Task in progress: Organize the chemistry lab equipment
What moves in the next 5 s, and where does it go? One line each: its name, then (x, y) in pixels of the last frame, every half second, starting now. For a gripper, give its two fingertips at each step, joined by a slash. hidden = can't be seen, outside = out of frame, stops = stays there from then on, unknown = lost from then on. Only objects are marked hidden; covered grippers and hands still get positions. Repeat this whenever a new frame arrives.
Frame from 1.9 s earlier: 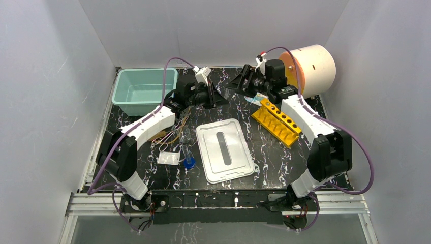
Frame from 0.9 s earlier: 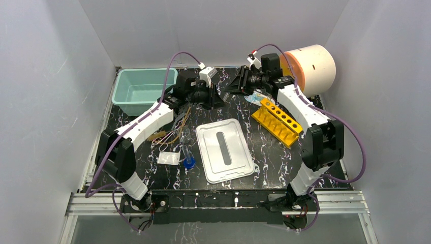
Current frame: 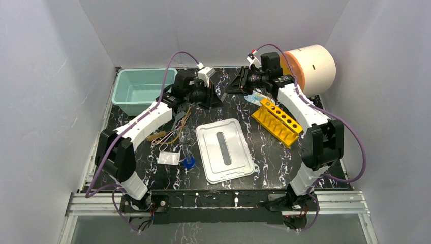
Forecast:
blue-capped test tube: (224, 96) (225, 95) (225, 88) (216, 87) (211, 89) hidden hidden hidden hidden hidden hidden
robot's left gripper: (223, 105)/(224, 105) (220, 104)/(226, 106) (191, 95)/(207, 92) (169, 95)/(188, 88) (166, 96)/(186, 89) (165, 98)/(185, 91) (164, 98)/(184, 92) stops
robot's right gripper: (225, 90)/(226, 91) (225, 90)/(226, 91) (228, 79)/(229, 79) (214, 81)/(216, 80) (214, 84)/(215, 83) (213, 86)/(215, 86) (213, 89)/(215, 88) (213, 93)/(217, 91) (214, 90)/(219, 88) (214, 91)/(218, 89) (210, 88)/(213, 87)

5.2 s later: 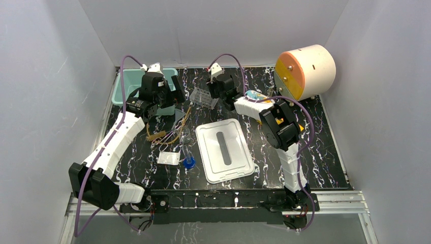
robot's left gripper: (164, 101)/(184, 95) (164, 102)/(184, 96) (164, 102)/(184, 96) (164, 102)/(184, 96) (164, 102)/(184, 96) (164, 102)/(184, 96) (164, 102)/(184, 96) (166, 129)/(181, 124) (173, 132)/(191, 125) (177, 139)/(194, 134) (178, 136)/(189, 133)
robot's right gripper: (210, 88)/(213, 86) (211, 87)/(218, 84) (213, 94)/(219, 91) (214, 92)/(216, 91) (213, 89)/(215, 88) (213, 90)/(217, 88) (211, 86)/(222, 82) (208, 105)/(218, 104) (211, 112)/(221, 113) (213, 115)/(222, 116) (214, 115)/(223, 115)

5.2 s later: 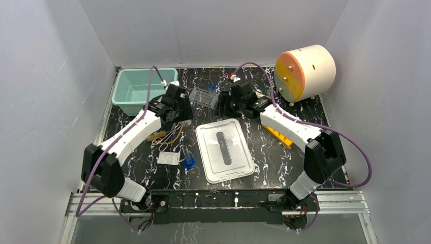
small glass beaker: (186, 122) (170, 94) (164, 91) stops
robot's left gripper: (178, 119)/(190, 116) (155, 86)/(167, 81) (158, 94)/(168, 90) (160, 90)/(169, 85) (159, 86)/(171, 81) (147, 76)/(163, 68) (157, 120)/(169, 119) (169, 131)/(176, 135) (166, 127)/(170, 130) (163, 120)/(167, 124) (163, 123)/(167, 127)
robot's right gripper: (215, 113)/(225, 114) (218, 112)/(227, 112) (219, 113)/(229, 112) (221, 110)/(231, 109) (221, 110)/(232, 109) (221, 112)/(232, 111) (217, 115)/(227, 115) stops

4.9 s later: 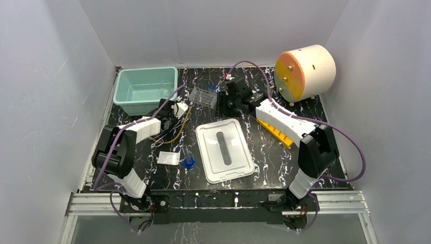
brown bristle brush: hidden hidden hidden (164, 132) (164, 131) (164, 130) (165, 130) (165, 130) (163, 130) (159, 127) (150, 110)
robot's left gripper: (163, 123)/(167, 127) (168, 125)/(173, 130) (174, 129)/(177, 133) (174, 130)/(174, 130) (169, 125)/(170, 126) (149, 128)/(163, 122) (150, 133)/(153, 122) (150, 135)/(152, 128) (149, 131)/(150, 129) (142, 121)/(142, 120) (130, 98)/(131, 96)
robot's right gripper: (216, 115)/(225, 115) (216, 116)/(226, 116) (216, 115)/(225, 114) (216, 114)/(226, 114) (217, 116)/(227, 115) (218, 117)/(227, 117) (218, 118)/(228, 118) (220, 117)/(230, 117) (221, 117)/(231, 116) (212, 115)/(223, 112) (205, 113)/(215, 110)

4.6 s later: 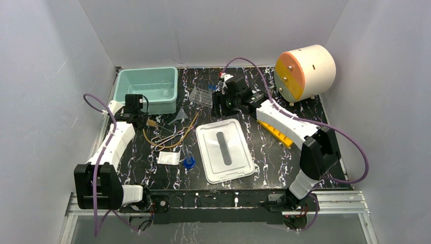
brown bristle brush: (158, 126) (148, 106) (146, 96) (148, 96) (148, 102) (144, 103) hidden hidden hidden hidden hidden
graduated cylinder with blue base: (187, 156) (187, 156) (187, 156) (187, 156) (187, 156) (187, 156) (187, 156) (187, 156) (187, 156) (186, 154) (191, 142)
robot's left gripper: (141, 121)/(142, 120) (130, 97)/(131, 96) (130, 82)/(131, 80) (135, 90)/(136, 89) (138, 100)/(139, 96) (128, 95)/(133, 84) (137, 93)/(151, 83) (145, 112)/(162, 103) (142, 114)/(158, 103) (142, 116)/(157, 104) (146, 115)/(162, 104)
robot's right gripper: (212, 115)/(222, 112) (205, 113)/(215, 110) (204, 111)/(215, 108) (205, 109)/(216, 104) (209, 106)/(220, 102) (209, 106)/(220, 102) (203, 111)/(213, 107) (186, 136)/(196, 127) (181, 147)/(190, 135) (182, 153)/(186, 147) (182, 145)/(184, 142)

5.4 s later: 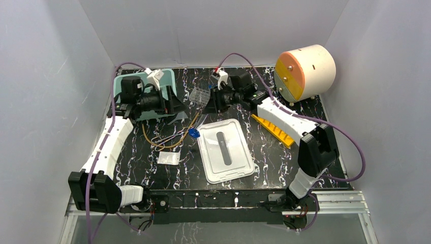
graduated cylinder with blue base: (199, 125) (191, 127) (189, 128) (187, 126) (185, 122) (168, 99) (155, 89) (155, 95) (157, 100) stops
robot's left gripper: (177, 108)/(188, 108) (193, 113)/(198, 115) (198, 116)/(199, 117) (199, 117)/(200, 118) (192, 108)/(195, 108) (150, 82)/(152, 78) (140, 92)/(141, 89) (145, 103)/(145, 100) (149, 109)/(148, 106) (148, 111)/(148, 103) (136, 96)/(139, 84)
robot's right gripper: (203, 112)/(205, 111) (197, 111)/(199, 110) (195, 109)/(196, 108) (194, 108)/(196, 107) (211, 84)/(218, 85) (223, 79)/(232, 81) (226, 83)/(236, 84) (227, 85)/(237, 86) (228, 84)/(238, 86) (227, 84)/(237, 85) (203, 102)/(213, 98)

